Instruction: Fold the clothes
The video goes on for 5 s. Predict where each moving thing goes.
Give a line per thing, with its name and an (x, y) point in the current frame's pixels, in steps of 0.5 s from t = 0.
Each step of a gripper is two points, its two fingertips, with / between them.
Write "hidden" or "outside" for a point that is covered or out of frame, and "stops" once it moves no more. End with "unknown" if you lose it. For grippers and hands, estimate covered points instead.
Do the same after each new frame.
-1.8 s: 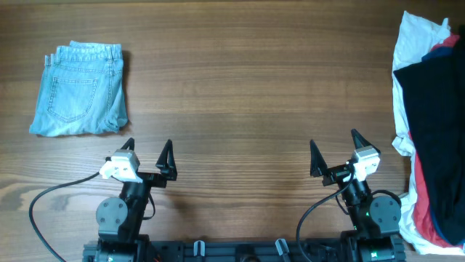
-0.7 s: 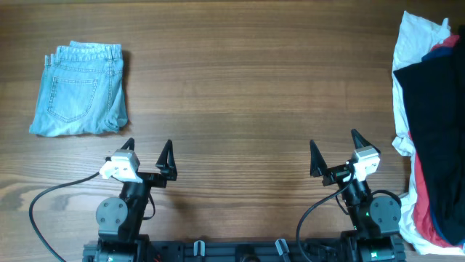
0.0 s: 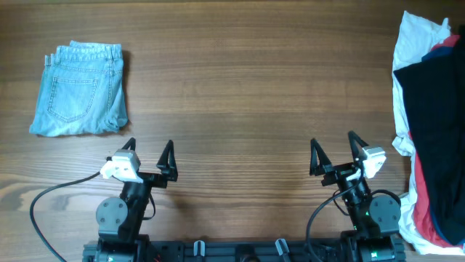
black shorts: (439, 131) (439, 131) (439, 131) (439, 131) (439, 131) (439, 131) (440, 131) (438, 133) (410, 125) (342, 105) (306, 97)
robot's left gripper: (134, 139)/(170, 142) (129, 140)/(167, 143) (134, 131)/(171, 127) (136, 134)/(172, 129) stops
robot's right gripper: (315, 140)/(348, 133) (323, 135)/(359, 132) (324, 97)/(363, 99) (388, 98)/(422, 109) (395, 103)/(425, 112) (404, 110)/(427, 116) (421, 115)/(422, 116) (434, 103)/(434, 103) (339, 98)/(340, 98) (270, 57)/(272, 57) (277, 75)/(314, 75)

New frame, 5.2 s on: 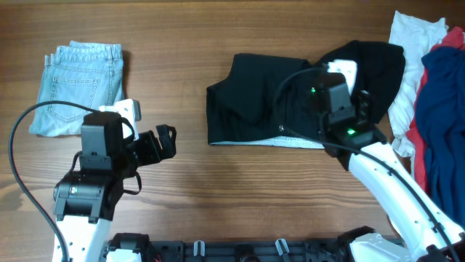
black shorts: (304, 98) (304, 98) (303, 99) (295, 105) (276, 108) (257, 112) (246, 110) (243, 113) (238, 126) (236, 127) (233, 125)
robot's left gripper: (137, 137)/(173, 131) (179, 138)/(209, 131) (212, 136)/(237, 135) (204, 153)/(204, 153) (136, 71)/(169, 56) (220, 158)/(253, 154) (258, 167)/(291, 178) (258, 163)/(274, 173) (204, 171)/(204, 172) (197, 159)/(197, 159) (199, 150)/(199, 150)
robot's right gripper: (313, 88)/(353, 92) (320, 116)/(358, 120) (321, 122)/(359, 125) (321, 124)/(360, 128) (321, 126)/(359, 129) (320, 127)/(358, 130) (331, 131)/(368, 144) (339, 132)/(374, 150) (324, 145)/(358, 161) (307, 173)/(337, 190) (316, 182)/(317, 182)

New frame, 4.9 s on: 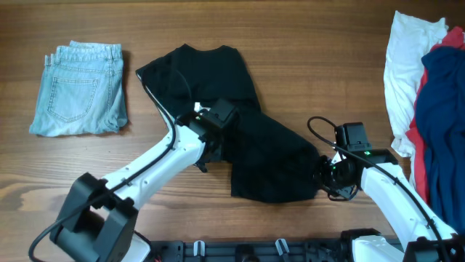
black shorts: (234, 127) (230, 121) (239, 123) (247, 125) stops
robot's left gripper: (200, 151)/(200, 151) (175, 133)/(175, 133) (178, 127)/(183, 127) (195, 171)/(200, 170) (181, 180)/(212, 170) (192, 200)/(213, 185) (200, 198)/(200, 198) (147, 161)/(157, 150) (176, 135)/(192, 124) (187, 125)/(200, 114) (187, 121)/(198, 111)
robot's right gripper: (314, 181)/(320, 185) (319, 174)/(319, 174) (369, 110)/(375, 113) (365, 143)/(381, 149) (353, 134)/(374, 141) stops

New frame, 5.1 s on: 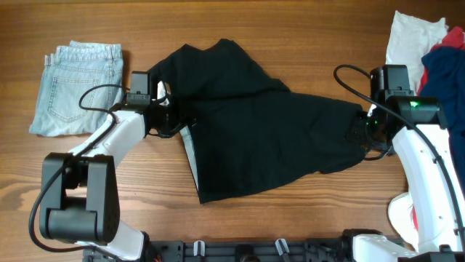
black shorts: (248, 124) (248, 124) (248, 124) (248, 124) (248, 124) (246, 126) (242, 130) (237, 135) (233, 142) (231, 147) (232, 147)
robot's left gripper: (187, 122)/(198, 112) (184, 124)/(198, 114) (189, 126)/(203, 116) (189, 121)/(204, 112) (186, 124)/(202, 114) (189, 116)/(206, 106) (201, 114)/(202, 114) (186, 129)/(186, 129) (172, 139)/(172, 139) (168, 148)/(168, 148) (168, 147)/(168, 147)
robot's right gripper: (351, 135)/(374, 142) (351, 135)/(374, 143) (351, 135)/(374, 143) (351, 136)/(375, 143) (351, 136)/(375, 143) (351, 137)/(375, 144) (351, 136)/(375, 143) (351, 135)/(375, 143) (342, 123)/(367, 130) (325, 131)/(351, 137) (321, 133)/(322, 134)

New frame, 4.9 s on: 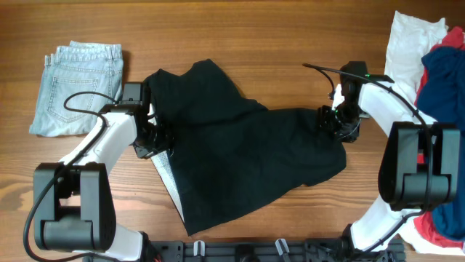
black shorts: (231, 147) (237, 146) (252, 143) (267, 141) (267, 141) (269, 141) (265, 142) (262, 142) (262, 141) (260, 138) (259, 136)
robot's left gripper: (168, 147)/(168, 147) (172, 140)/(172, 140) (169, 160)/(169, 160) (176, 127)/(178, 126) (180, 117)/(181, 116) (180, 124)/(184, 121) (169, 132)/(175, 128) (169, 132)/(174, 128) (169, 132)/(175, 127) (166, 127)/(173, 122) (165, 120)/(171, 114)
robot's right gripper: (316, 133)/(332, 138) (346, 126)/(347, 126) (367, 134)/(382, 142) (364, 121)/(382, 128) (306, 105)/(328, 104) (222, 82)/(246, 73) (196, 90)/(217, 79) (186, 97)/(204, 87) (206, 90)/(206, 90) (346, 24)/(366, 30) (306, 65)/(323, 67)

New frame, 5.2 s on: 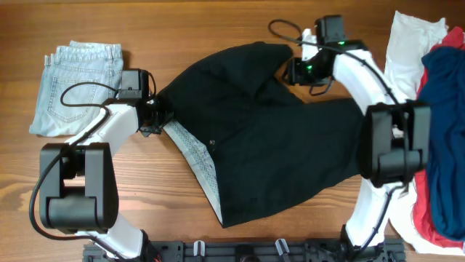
black shorts: (259, 136) (259, 136) (261, 136) (264, 137) (266, 133) (268, 128) (270, 127) (272, 127) (273, 126) (275, 125) (263, 129)
robot's left gripper: (165, 121)/(172, 116) (165, 123)/(172, 118) (165, 124)/(172, 118) (165, 125)/(172, 119) (166, 125)/(173, 120) (165, 99)/(169, 96) (142, 63)/(155, 55) (195, 125)/(210, 118) (209, 124)/(222, 118) (216, 127)/(228, 120) (211, 138)/(211, 138)
robot's right gripper: (283, 78)/(299, 78) (243, 66)/(262, 63) (230, 83)/(247, 79) (293, 79)/(294, 79) (333, 58)/(354, 68) (336, 85)/(359, 95) (355, 82)/(383, 95) (355, 90)/(386, 102) (355, 91)/(386, 102) (355, 91)/(386, 103) (353, 100)/(384, 111)

